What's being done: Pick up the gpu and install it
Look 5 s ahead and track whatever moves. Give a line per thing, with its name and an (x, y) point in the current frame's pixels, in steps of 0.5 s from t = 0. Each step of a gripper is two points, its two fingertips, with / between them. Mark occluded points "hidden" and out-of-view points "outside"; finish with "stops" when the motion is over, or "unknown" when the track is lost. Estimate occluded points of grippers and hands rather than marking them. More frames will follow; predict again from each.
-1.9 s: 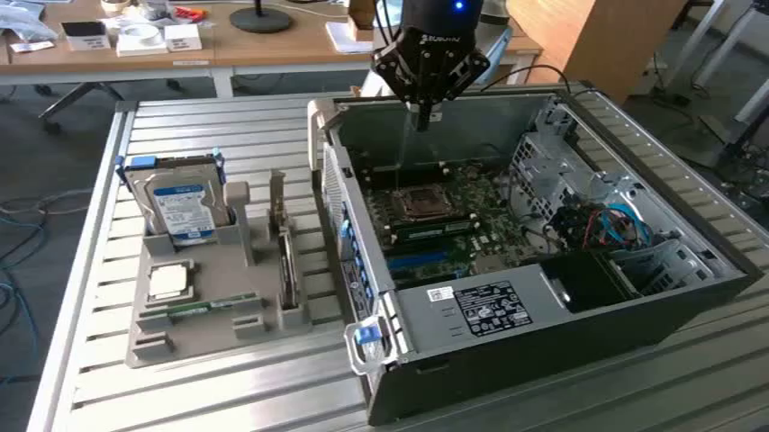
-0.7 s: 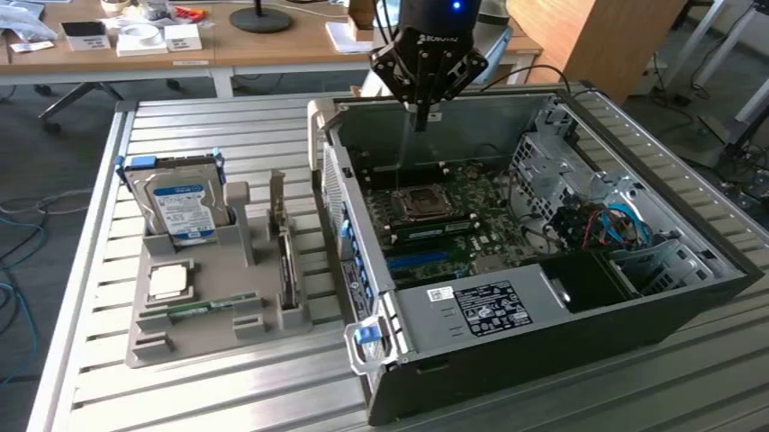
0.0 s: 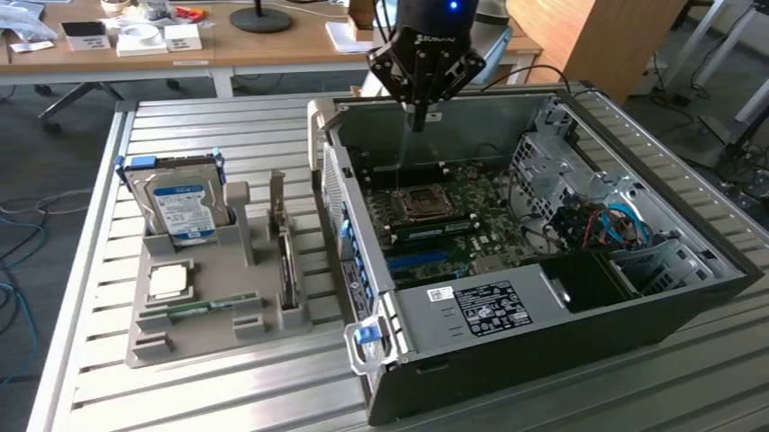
gripper: (415, 123)/(415, 123) (414, 123)/(413, 123) (412, 123)/(412, 123) (411, 123)/(411, 123) (410, 123)/(409, 123) (408, 124)/(407, 124) (406, 124)/(405, 124) (403, 124)/(403, 124) (401, 124)/(400, 124) stops

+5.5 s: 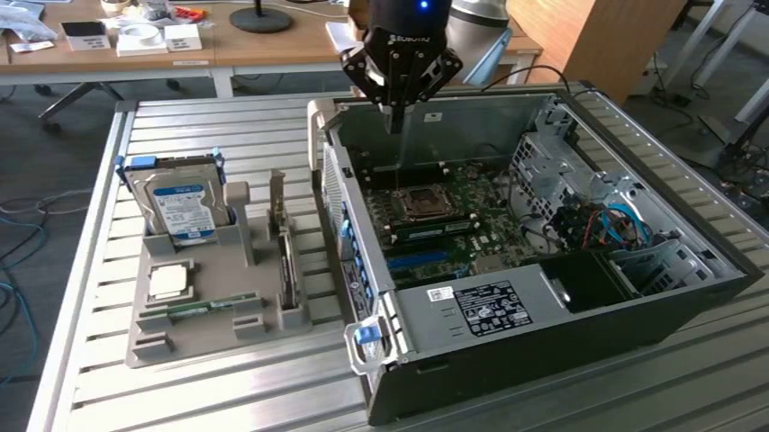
gripper: (393, 125)/(393, 125) (391, 126)/(390, 126) (388, 126)/(388, 126) (385, 126)/(385, 126) (384, 126)/(384, 126) (382, 127)/(382, 127) (380, 127)/(379, 127) (378, 127)/(378, 127) stops

